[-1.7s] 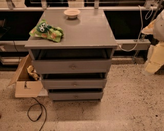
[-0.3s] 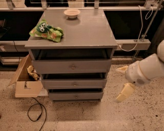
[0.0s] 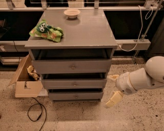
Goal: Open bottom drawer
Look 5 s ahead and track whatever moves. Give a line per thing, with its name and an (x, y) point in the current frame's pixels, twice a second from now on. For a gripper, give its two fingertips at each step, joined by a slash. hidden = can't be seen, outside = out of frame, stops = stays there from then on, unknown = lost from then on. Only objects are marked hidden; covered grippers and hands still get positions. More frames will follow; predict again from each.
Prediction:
robot gripper with yellow fingers: (107, 77)/(105, 107) (106, 78)/(104, 108) (102, 82)/(102, 110) (97, 86)/(98, 112) (91, 91)/(94, 115) (91, 94)/(93, 117) (90, 97)/(93, 119) (89, 99)/(93, 119) (87, 96)/(91, 116) (86, 94)/(89, 113) (84, 90)/(86, 108)

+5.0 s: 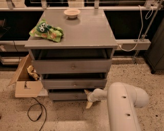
robot gripper with yellow fingers: (84, 90)/(86, 108) (83, 90)/(85, 108) (82, 89)/(83, 107) (82, 90)/(83, 102) (82, 93)/(83, 101) (83, 95)/(83, 101) (83, 96)/(83, 101) (83, 96)/(83, 101) (83, 93)/(84, 105) (83, 90)/(84, 109) (83, 90)/(84, 109)

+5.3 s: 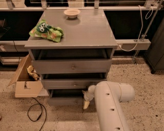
gray wooden drawer: (75, 98) (75, 98) (75, 100) (75, 102) (75, 102) (75, 103) (75, 103) (75, 104) (75, 104) (75, 108) (75, 111)
robot gripper with yellow fingers: (82, 91)/(84, 109) (82, 96)/(83, 107) (83, 101)/(83, 106) (84, 105)/(84, 110) (84, 106)/(84, 112) (84, 106)/(84, 114) (85, 106)/(85, 117) (84, 105)/(85, 123) (83, 107)/(83, 125) (82, 116)/(82, 125) (82, 122)/(82, 128)

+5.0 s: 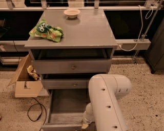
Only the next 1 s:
robot gripper with yellow fingers: (82, 122)/(82, 128) (83, 119)/(83, 129) (84, 113)/(84, 130)

